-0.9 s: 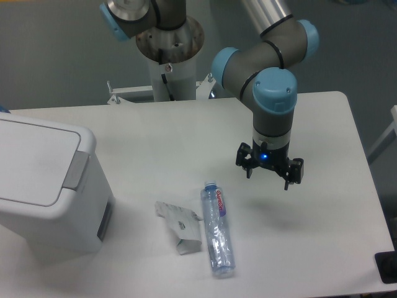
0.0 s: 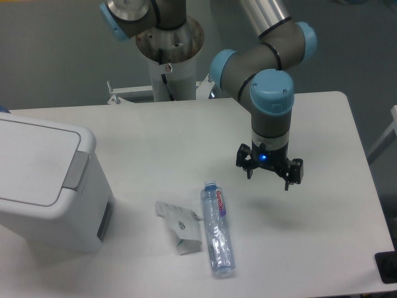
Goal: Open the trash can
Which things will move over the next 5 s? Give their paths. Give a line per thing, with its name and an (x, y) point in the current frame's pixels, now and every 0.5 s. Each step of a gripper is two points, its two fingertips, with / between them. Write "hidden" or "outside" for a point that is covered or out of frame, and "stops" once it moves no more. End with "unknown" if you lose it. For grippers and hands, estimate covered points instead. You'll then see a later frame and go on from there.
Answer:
gripper: (287, 187)/(252, 177) (281, 192)/(245, 186) (276, 198)/(236, 196) (249, 207)/(204, 207) (208, 204)/(160, 200) (160, 197)/(111, 190) (133, 190)/(85, 180) (131, 184)/(84, 174) (130, 186)/(83, 176) (145, 185)/(96, 177) (247, 179)/(202, 176)

